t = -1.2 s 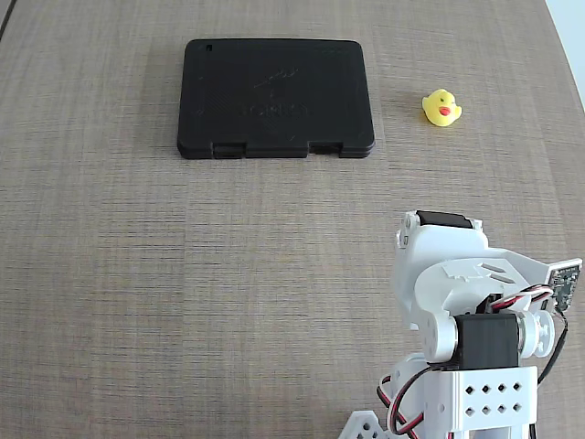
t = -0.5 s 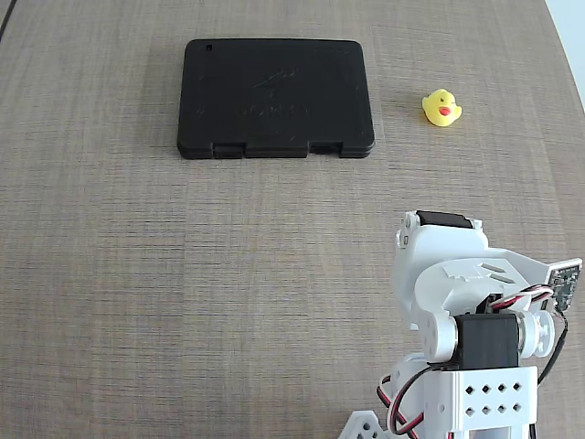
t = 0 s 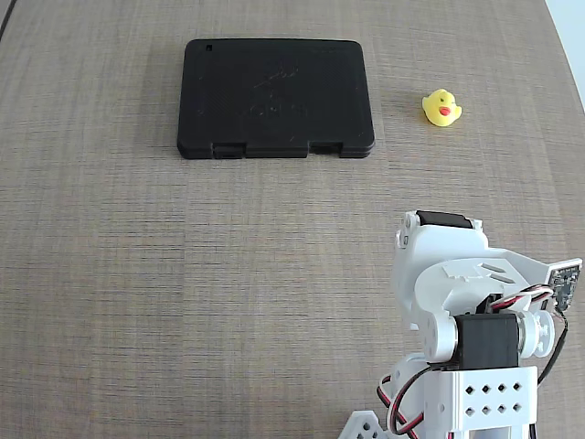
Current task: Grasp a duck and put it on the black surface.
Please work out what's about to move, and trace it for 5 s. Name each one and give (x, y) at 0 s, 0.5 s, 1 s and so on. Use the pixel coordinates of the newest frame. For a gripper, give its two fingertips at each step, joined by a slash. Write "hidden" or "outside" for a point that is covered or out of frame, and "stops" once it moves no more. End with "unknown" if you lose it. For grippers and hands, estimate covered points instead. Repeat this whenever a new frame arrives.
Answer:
yellow rubber duck: (442, 108) (442, 108) (442, 108) hidden (442, 108) (442, 108) (441, 112) (439, 118) (418, 105) (374, 82) (335, 86)
gripper: (404, 224)/(404, 224) (404, 224)/(404, 224) (408, 217)/(410, 205) (409, 144)/(414, 92) (441, 118)/(450, 76) (440, 128)/(448, 89) (439, 124)/(446, 95) (441, 122)/(443, 113) (429, 127)/(430, 120) (349, 61)/(349, 54) (289, 82)/(288, 75)

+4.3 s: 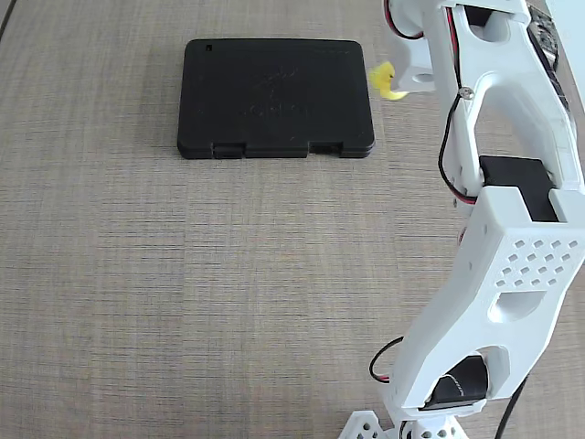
yellow rubber duck: (389, 80) (350, 85) (311, 89) (280, 92) stops
gripper: (387, 82)/(387, 75) (303, 66)/(301, 59) (288, 96)/(286, 87) (295, 98)/(292, 65) (373, 89)/(375, 61) (385, 186)/(385, 185) (401, 207)/(401, 206) (399, 220)/(399, 219) (386, 238)/(386, 238) stops

